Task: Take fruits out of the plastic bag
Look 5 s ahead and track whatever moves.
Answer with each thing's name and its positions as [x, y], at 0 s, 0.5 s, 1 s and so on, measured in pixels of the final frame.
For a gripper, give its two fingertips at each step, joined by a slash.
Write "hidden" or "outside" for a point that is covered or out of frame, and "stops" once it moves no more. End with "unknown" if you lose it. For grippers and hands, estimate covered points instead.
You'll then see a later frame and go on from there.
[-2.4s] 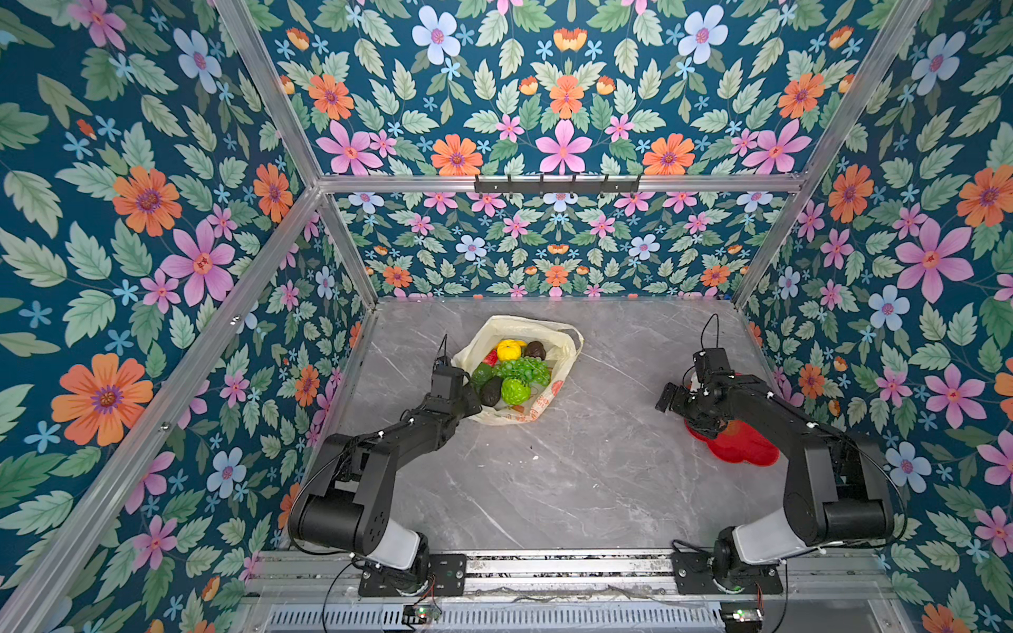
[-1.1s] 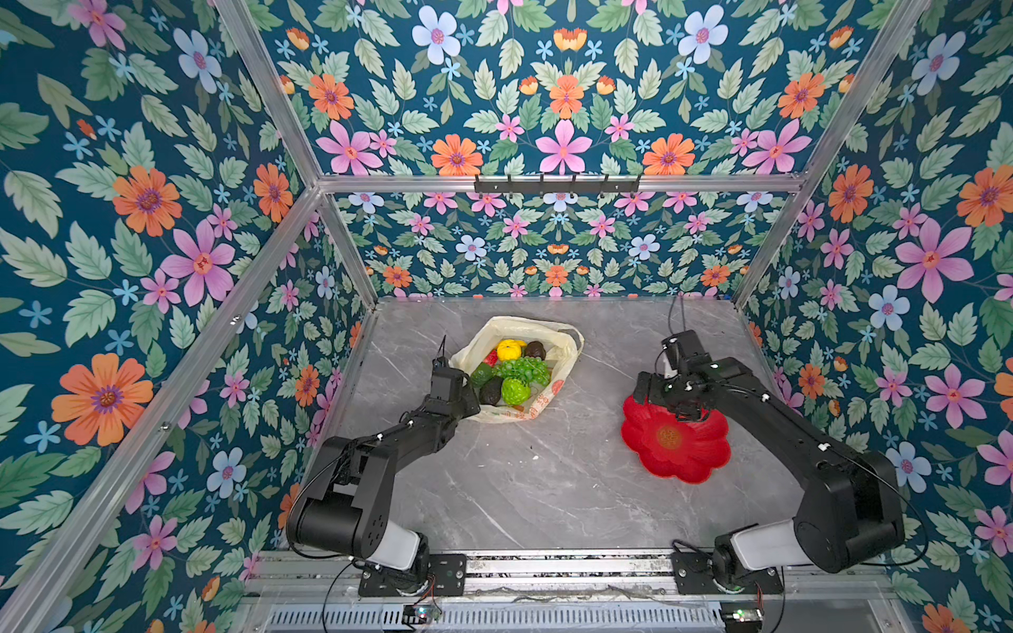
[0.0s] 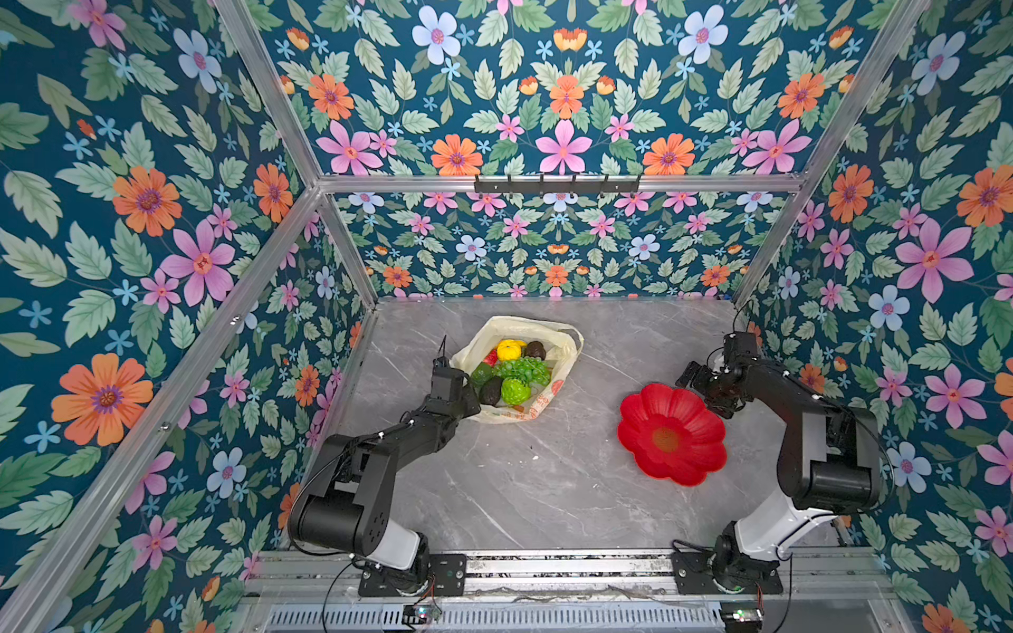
red flower-shaped bowl: [671, 434] [651, 446] [632, 459] stops
cream plastic bag: [516, 369] [516, 369] [516, 369] [516, 369] [516, 369] [516, 369] [526, 376] [543, 391] stops
bumpy green custard apple: [516, 391] [516, 391] [516, 391] [516, 391] [516, 391] [516, 391] [525, 398] [541, 411] [548, 416] stops
black avocado: [491, 391] [491, 391] [491, 391] [491, 391] [491, 391] [491, 391] [499, 398] [515, 411] [522, 416] stops
green avocado: [480, 377] [480, 377] [480, 377] [480, 377] [480, 377] [480, 377] [492, 383] [511, 396] stops
yellow lemon: [508, 350] [508, 350] [508, 350] [508, 350] [508, 350] [508, 350] [516, 355] [529, 367] stops
green grape bunch: [522, 370] [522, 370] [522, 370] [522, 370] [522, 370] [522, 370] [530, 376] [544, 387] [551, 392] stops
small red fruit: [491, 358] [491, 358] [491, 358] [491, 358] [491, 358] [491, 358] [500, 364] [516, 376] hidden hidden [519, 380]
dark purple fruit: [533, 350] [533, 350] [533, 350] [533, 350] [533, 350] [533, 350] [541, 357] [555, 370] stops
robot's left gripper: [466, 396]/[466, 396] [466, 396]/[466, 396] [466, 396]/[466, 396] [466, 396]/[466, 396] [466, 396]/[466, 396] [468, 395]/[468, 395] [479, 398]/[479, 398] [508, 415]/[508, 415] [491, 417]/[507, 414] [489, 380]/[518, 379] [485, 375]/[508, 378]
robot's right gripper: [677, 383]/[707, 406] [651, 394]/[683, 413] [630, 412]/[664, 426] [628, 397]/[665, 408] [578, 361]/[607, 368] [566, 360]/[577, 363] [581, 371]/[582, 372] [601, 390]/[602, 390] stops

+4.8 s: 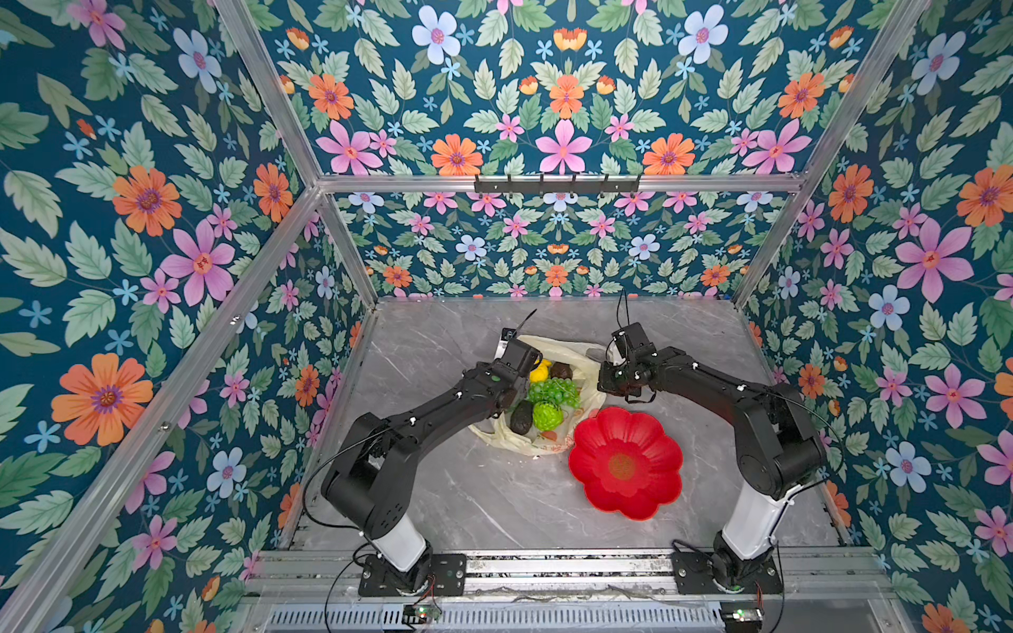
robot's left gripper: [487, 373]/[514, 377] [486, 380]/[491, 380] [476, 388]/[476, 388] [496, 387]/[496, 387] [488, 392]/[488, 392] stops
robot's right gripper: [601, 386]/[602, 386] [599, 385]/[600, 385] [590, 380]/[591, 380] [593, 379]/[594, 379] [591, 376]/[600, 378] [575, 395]/[595, 398] [546, 409]/[572, 418] [537, 407]/[567, 417] [534, 409]/[563, 419] [535, 409]/[560, 416] [545, 402]/[570, 407]

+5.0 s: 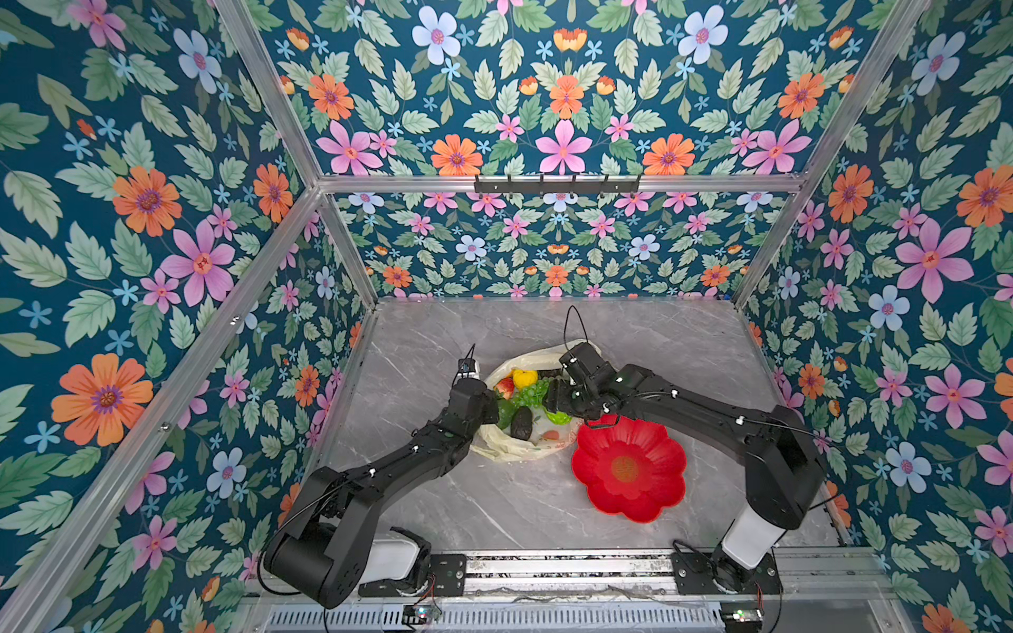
bumpy green custard apple: [559, 410] [606, 440] [635, 474] [639, 486] stops
robot's right gripper: [545, 402]/[570, 407] [594, 433]/[623, 434] [618, 473]/[649, 474] [620, 483]/[653, 484] [619, 482]/[657, 482] [620, 468]/[662, 469] [577, 425]/[612, 427] [526, 406]/[555, 408] [515, 417]/[540, 419] stops

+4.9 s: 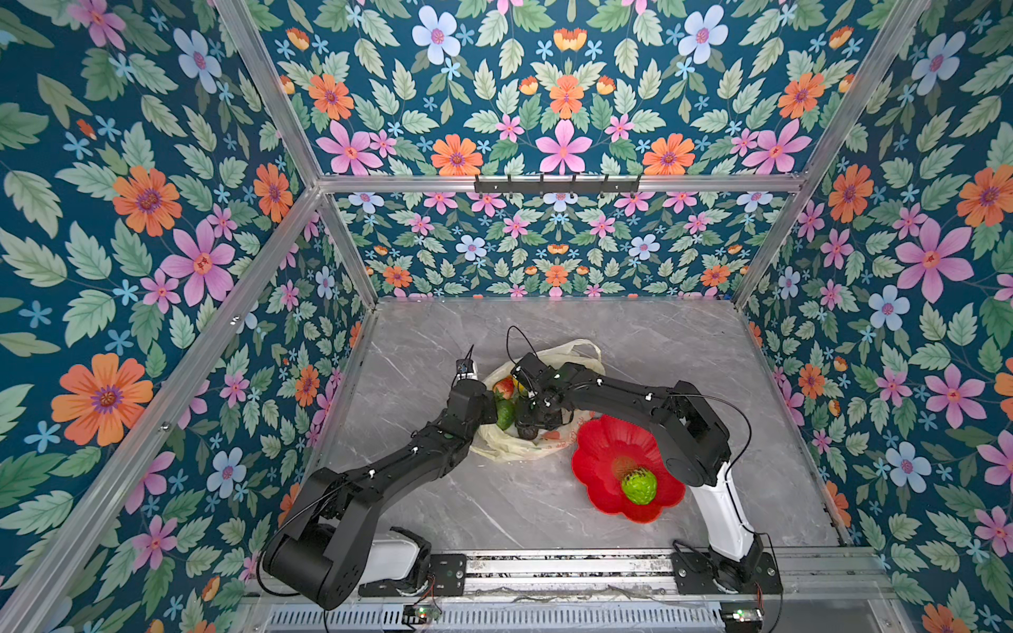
black avocado: [526, 423] [535, 419] [556, 423] [586, 444] [602, 467] [605, 477] stops
robot's right gripper: [517, 423]/[537, 424] [521, 419]/[540, 420] [544, 423]/[564, 422] [581, 449]/[602, 448] [591, 471]/[613, 467] [593, 482]/[614, 477] [593, 485]/[616, 479] [591, 484]/[619, 476] [587, 469]/[616, 461] [528, 419]/[557, 417] [503, 401]/[529, 403]

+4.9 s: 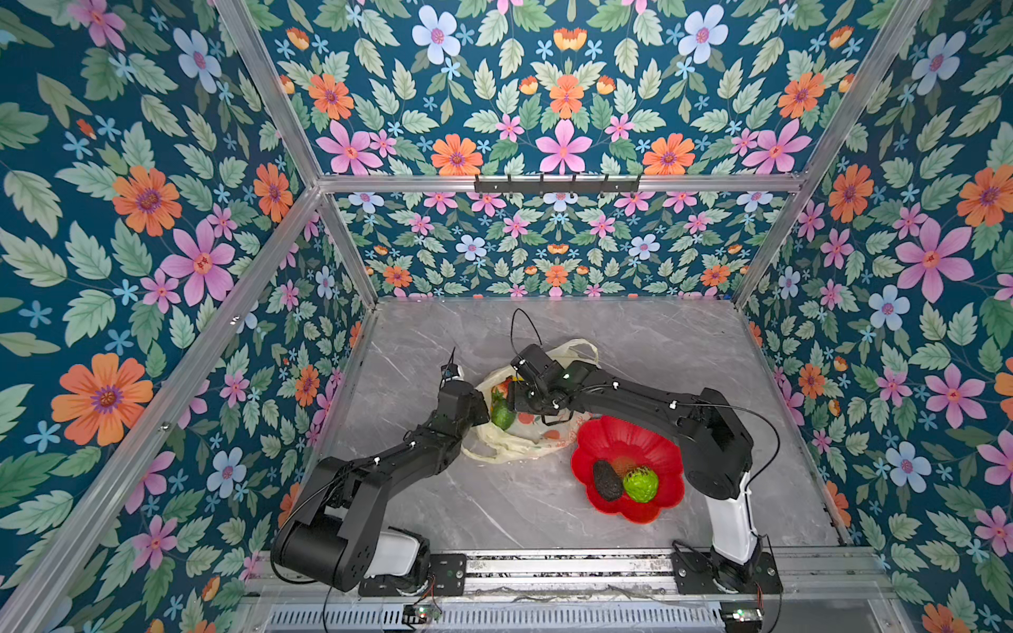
green avocado: [502, 413] [502, 413] [505, 415] [508, 416] [524, 415] [578, 419] [596, 432] [615, 444] [622, 455] stops
robot's right gripper: [508, 401]/[534, 403] [498, 405]/[527, 409] [497, 410]/[519, 414] [501, 409]/[521, 412] [516, 408]/[536, 409] [566, 414]/[588, 415] [604, 430]/[627, 432] [609, 440]/[632, 441] [610, 452]/[633, 453] stops

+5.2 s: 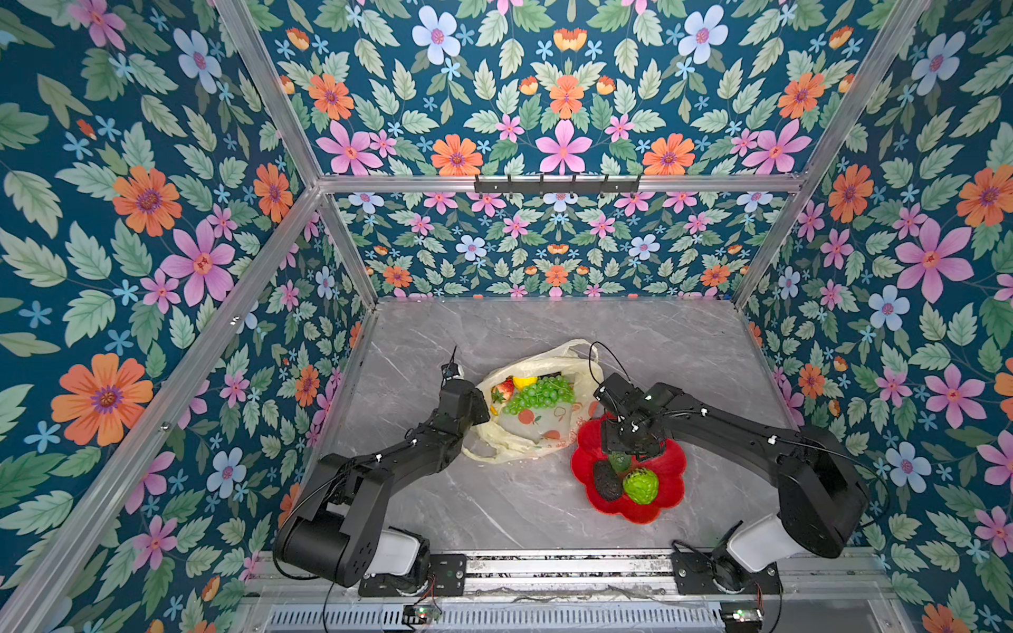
yellow lemon: [524, 381] [524, 381] [524, 381] [524, 381] [524, 381] [524, 381] [524, 381] [524, 381] [525, 385] [543, 401] [584, 419]
robot's right gripper: [606, 447]/[638, 448] [602, 415]/[634, 417] [551, 387]/[579, 389] [516, 387]/[540, 387] [513, 380]/[538, 377] [512, 376]/[540, 372] [512, 379]/[537, 374] [512, 379]/[534, 375] [511, 379]/[533, 375] [529, 396]/[552, 393] [582, 415]/[606, 414]

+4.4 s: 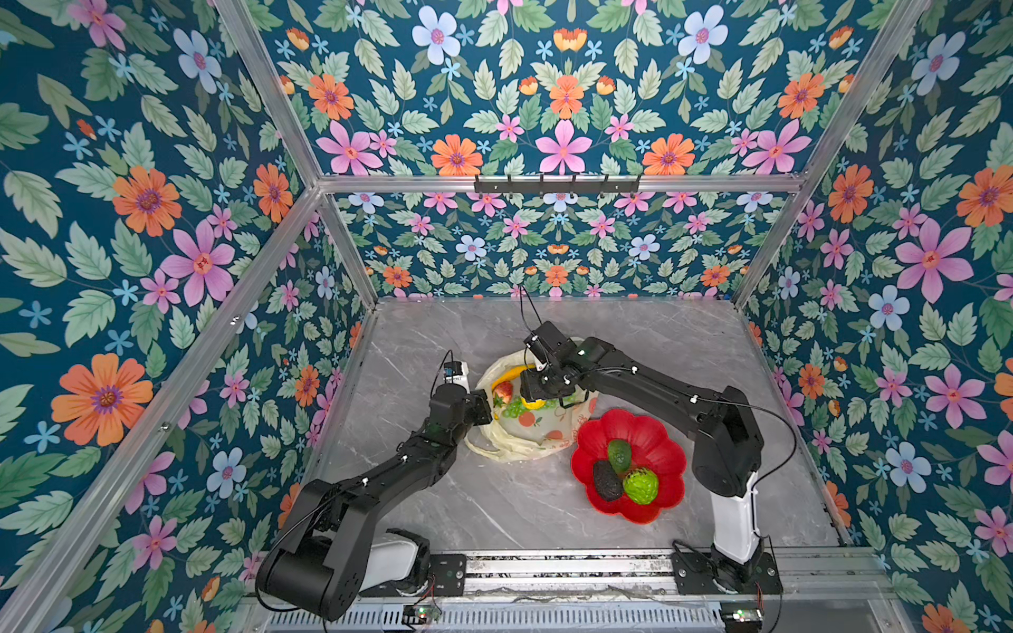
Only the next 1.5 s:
yellow lemon: [535, 397] [576, 415] [616, 433] [649, 448]
robot's right gripper: [523, 391]/[545, 388] [569, 413]/[593, 411] [626, 427]/[651, 431] [638, 442]/[663, 447]

